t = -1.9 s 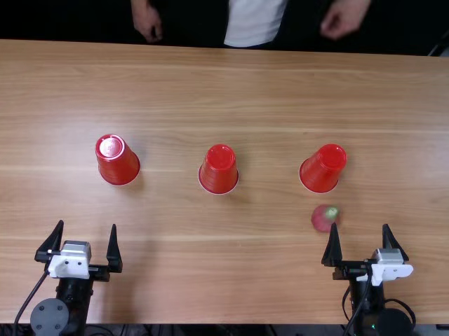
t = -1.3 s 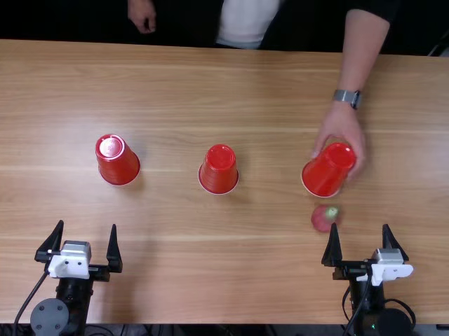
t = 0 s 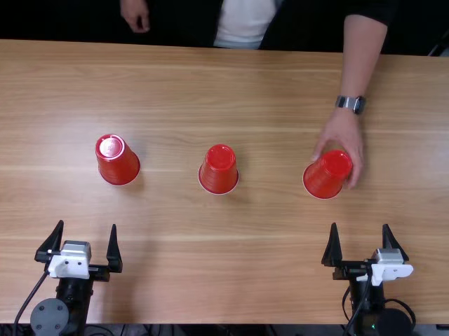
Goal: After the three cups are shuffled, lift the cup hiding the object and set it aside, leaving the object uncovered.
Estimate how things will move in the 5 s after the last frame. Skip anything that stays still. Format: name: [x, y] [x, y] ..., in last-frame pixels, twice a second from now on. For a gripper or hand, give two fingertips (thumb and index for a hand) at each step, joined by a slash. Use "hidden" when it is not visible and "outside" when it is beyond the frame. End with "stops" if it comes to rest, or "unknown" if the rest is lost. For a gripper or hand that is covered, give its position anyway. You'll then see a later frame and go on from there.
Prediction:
red plastic cup: [117, 160] [157, 189] [196, 217] [259, 209] [316, 183] [318, 172] [319, 169] stops
red plastic cup: [219, 169] [219, 169] [219, 169] [219, 169] [219, 169] [219, 169] [219, 169] [203, 150] [123, 150] [113, 168] [112, 169]
red plastic cup: [327, 175] [289, 155] [251, 134] [187, 145] [126, 168] [117, 166] [114, 165] [129, 188] [212, 200] [216, 179] [216, 178]
hand on the left: [146, 29]/[138, 32] [177, 98]/[173, 106] [207, 167]/[208, 181] [268, 177]/[270, 195] [325, 148]/[329, 165] [320, 119]/[327, 129] [191, 120]/[192, 136] [129, 151]/[129, 172] [214, 162]/[220, 181] [221, 143]/[225, 160] [172, 70]/[169, 78]
hand on the right: [314, 160]/[350, 186] [281, 130]/[301, 154] [249, 101]/[251, 123] [189, 104]/[178, 129] [133, 119]/[117, 145] [143, 107]/[131, 121] [197, 117]/[190, 136] [212, 115]/[203, 137] [133, 100]/[111, 127] [117, 115]/[97, 140] outside

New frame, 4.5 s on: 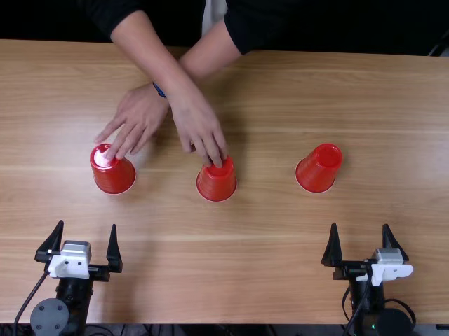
hand on the left: [222, 142]/[225, 158] [169, 64]/[165, 72] [144, 24]/[137, 28] [154, 31]/[148, 37] [154, 29]/[149, 34] [153, 30]/[148, 32] [157, 35]/[151, 35] [159, 34]/[153, 36] [159, 33]/[154, 35] [146, 18]/[139, 20] outside
hand on the right: [116, 116]/[96, 141] outside outside outside [321, 31]/[328, 32] [306, 38]/[310, 38] [304, 45]/[308, 48] [304, 44]/[308, 48] [302, 44]/[306, 48] [298, 39]/[303, 42] [295, 31]/[299, 34]
robot's left gripper: [65, 220]/[114, 225] [65, 220]/[114, 225] [65, 220]/[115, 225] [66, 223]/[115, 227] [45, 213]/[101, 217] [31, 205]/[91, 207] [30, 212]/[90, 210] [32, 220]/[91, 216] [34, 219]/[93, 215] [40, 222]/[97, 220] [40, 229]/[98, 226]
robot's right gripper: [335, 223]/[384, 223] [335, 223]/[384, 223] [334, 223]/[384, 223] [337, 222]/[387, 223] [365, 207]/[426, 208] [364, 193]/[423, 193] [359, 197]/[416, 195] [341, 204]/[394, 203] [301, 187]/[352, 175] [243, 170]/[288, 149] [218, 171]/[258, 149]

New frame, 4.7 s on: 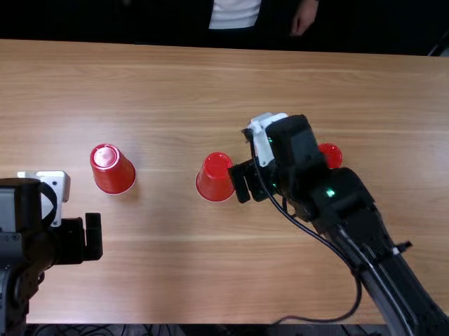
red plastic cup: [216, 178] [216, 178] [216, 178] [216, 178] [216, 178] [216, 174] [216, 157] [274, 156] [289, 203] [285, 215] [280, 221]
hand on the left: [129, 3]/[125, 5] outside outside [135, 13]/[128, 12] [135, 12]/[128, 11] [136, 12]/[129, 11] [138, 13]/[130, 12] [138, 10]/[130, 9] stops
hand on the right: [293, 32]/[297, 35] [296, 31]/[300, 34] [298, 29]/[302, 33] [292, 30]/[297, 33] [283, 31]/[288, 35] [283, 29]/[288, 33] [285, 25]/[290, 30] [285, 23]/[290, 27] [284, 19]/[289, 23] stops
robot's left gripper: [40, 225]/[98, 222] [42, 233]/[99, 230] [41, 236]/[98, 234] [42, 237]/[99, 234] [41, 242]/[99, 239] [42, 243]/[99, 240] [50, 239]/[106, 238] [51, 237]/[107, 237] stops
robot's right gripper: [228, 172]/[271, 150] [208, 177]/[246, 154] [197, 172]/[234, 151] [195, 174]/[231, 154] [198, 177]/[227, 161] [202, 175]/[223, 163] [204, 155]/[228, 141] [267, 156]/[295, 145] [280, 202]/[306, 194] [277, 213]/[302, 205] [269, 212]/[303, 201]

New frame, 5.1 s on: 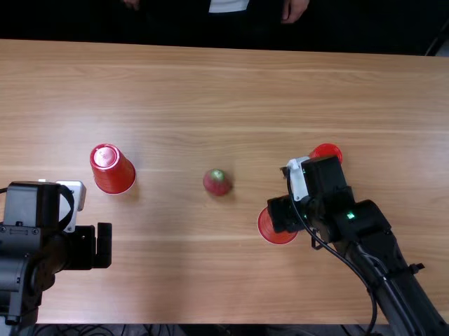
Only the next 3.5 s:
hand on the left: [138, 9]/[130, 8] [138, 10]/[130, 9] [138, 14]/[130, 13] [138, 20]/[131, 18] [138, 23]/[131, 21] [148, 23]/[141, 21] [156, 16]/[148, 14] [166, 8]/[157, 8]
hand on the right: [285, 19]/[289, 22] [285, 22]/[289, 26] [285, 27]/[290, 31] [286, 32]/[290, 35] [286, 36]/[291, 40] [296, 41]/[300, 45] [304, 42]/[308, 47] [319, 41]/[321, 48]
robot's left gripper: [53, 236]/[108, 235] [53, 236]/[107, 235] [49, 249]/[105, 249] [51, 255]/[106, 256] [53, 264]/[105, 262] [55, 245]/[105, 243] [63, 227]/[111, 228] [68, 223]/[116, 226]
robot's right gripper: [267, 207]/[303, 195] [295, 177]/[341, 167] [345, 193]/[398, 193] [342, 238]/[395, 237] [337, 253]/[389, 252] [344, 243]/[396, 244] [346, 221]/[397, 224] [337, 223]/[385, 226]

